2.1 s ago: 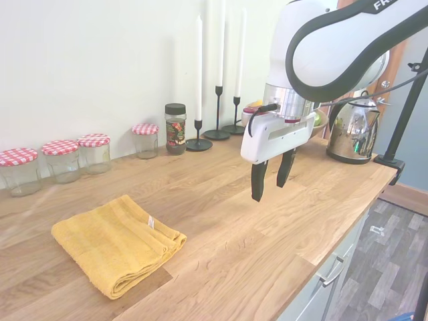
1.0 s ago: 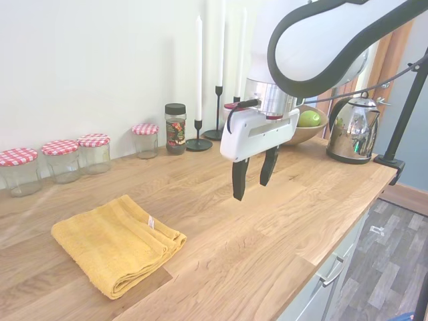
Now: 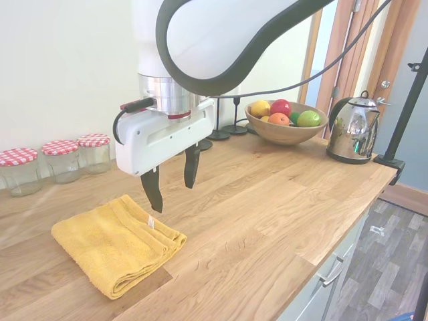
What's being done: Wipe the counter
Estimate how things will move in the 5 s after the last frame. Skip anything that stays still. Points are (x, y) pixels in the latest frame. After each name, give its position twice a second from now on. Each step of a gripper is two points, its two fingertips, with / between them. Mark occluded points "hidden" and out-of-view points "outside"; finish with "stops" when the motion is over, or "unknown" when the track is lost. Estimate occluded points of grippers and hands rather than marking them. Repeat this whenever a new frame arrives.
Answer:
yellow folded towel: (118, 243) (118, 243) (118, 243) (118, 243) (118, 243) (118, 243) (127, 238) (133, 234) (138, 229) (159, 216) (197, 196)
robot gripper: (159, 212)/(189, 188) (128, 229)/(160, 199) (104, 239)/(141, 209) (94, 245)/(132, 216) (86, 250)/(124, 222) (87, 250)/(125, 222) (100, 240)/(125, 219) (111, 233)/(124, 218) (120, 226)/(127, 214) (142, 212)/(149, 201) (181, 192)/(187, 182)

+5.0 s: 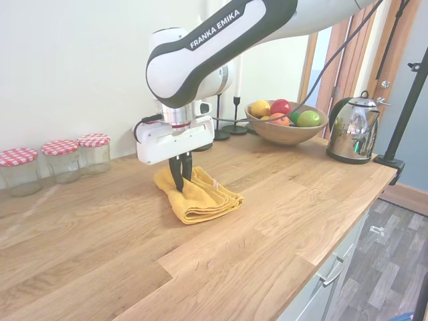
yellow folded towel: (197, 196) (229, 182) (245, 176) (250, 174) (255, 172) (239, 181) (209, 196) (186, 211) (155, 229) (142, 237) (136, 243)
robot gripper: (181, 192)/(187, 182) (214, 179)/(221, 170) (230, 173)/(238, 165) (235, 172)/(243, 163) (240, 170)/(247, 162) (224, 179)/(231, 170) (193, 193)/(200, 183) (168, 208)/(176, 197) (135, 226)/(143, 214) (123, 233)/(131, 221) (115, 238)/(124, 225)

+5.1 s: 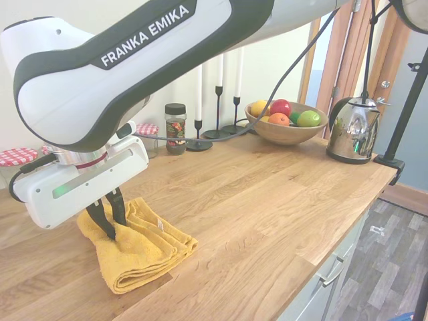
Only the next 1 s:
robot gripper: (114, 239)/(122, 226) (105, 243)/(127, 222) (95, 247)/(132, 218)

